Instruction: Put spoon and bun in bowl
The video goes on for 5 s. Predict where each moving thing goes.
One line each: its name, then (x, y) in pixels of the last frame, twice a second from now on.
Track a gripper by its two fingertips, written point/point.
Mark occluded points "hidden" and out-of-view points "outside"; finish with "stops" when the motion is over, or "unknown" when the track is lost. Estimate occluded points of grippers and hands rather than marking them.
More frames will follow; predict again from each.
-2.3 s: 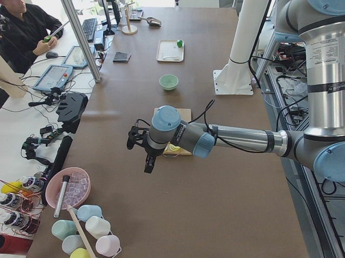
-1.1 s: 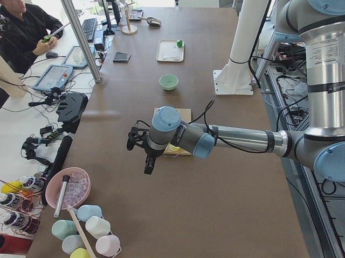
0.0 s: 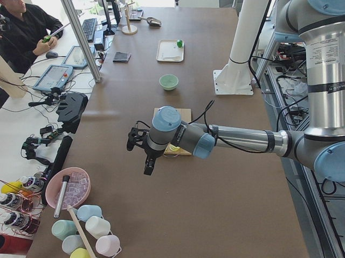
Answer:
robot's left gripper: (146, 172)/(150, 154) (146, 172)/(150, 153) (146, 172)/(151, 153) (146, 171)/(151, 152) (145, 170)/(149, 151) (139, 160)/(146, 143) (139, 146)/(144, 130) (139, 137)/(144, 123) (140, 129)/(144, 115) stops
robot's right gripper: (178, 8)/(179, 4) (178, 8)/(179, 4) (178, 8)/(179, 4) (177, 8)/(178, 3) (170, 9)/(170, 4) (165, 16)/(164, 12) (162, 27)/(161, 23) (162, 43)/(162, 38) (165, 56)/(166, 50) (167, 59)/(168, 54) (169, 61)/(169, 56)

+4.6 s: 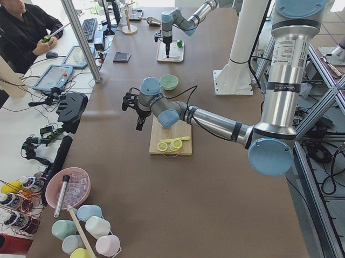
white spoon: (171, 58) (171, 58) (171, 58) (169, 57) (166, 55) (163, 54) (161, 58) (162, 61) (163, 63) (163, 66) (162, 71)
white bun: (165, 123) (165, 123) (165, 123) (165, 123) (165, 123) (165, 123) (165, 123) (165, 121) (166, 118) (166, 114) (164, 108)
robot's left gripper: (139, 129)/(143, 115) (139, 128)/(143, 114) (139, 128)/(143, 114) (139, 128)/(143, 114) (145, 127)/(149, 114) (155, 123)/(159, 111) (161, 124)/(165, 112) (162, 124)/(165, 116) (162, 123)/(163, 120) (163, 114)/(163, 113) (160, 107)/(161, 107)
robot's right gripper: (168, 59)/(168, 54) (169, 61)/(169, 56) (169, 61)/(169, 59) (167, 60)/(167, 59) (162, 56)/(162, 55) (158, 56)/(158, 55) (156, 61)/(156, 60) (158, 65)/(158, 64) (159, 67)/(159, 66) (159, 68)/(159, 67) (157, 74)/(158, 73)

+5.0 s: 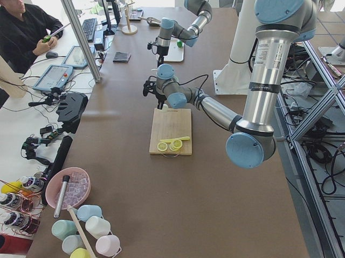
white spoon: (162, 71) hidden hidden (164, 82) stops
white bun: (164, 108) (163, 105) hidden hidden hidden hidden (171, 83) stops
robot's left gripper: (160, 107)/(161, 107) (160, 105)/(160, 105) (157, 85)/(157, 84) (159, 71)/(159, 70) (165, 77)/(165, 77) (168, 80)/(168, 72) (160, 79)/(162, 69) (140, 96)/(142, 85) (131, 131)/(130, 118) (142, 164)/(143, 147) (154, 175)/(154, 156)
robot's right gripper: (157, 74)/(158, 73) (158, 76)/(159, 73) (157, 66)/(159, 63) (154, 49)/(155, 45) (153, 36)/(152, 33) (153, 29)/(152, 26) (154, 19)/(154, 16) (158, 13)/(158, 11) (162, 13)/(162, 8) (165, 11)/(165, 6) (167, 12)/(168, 7)

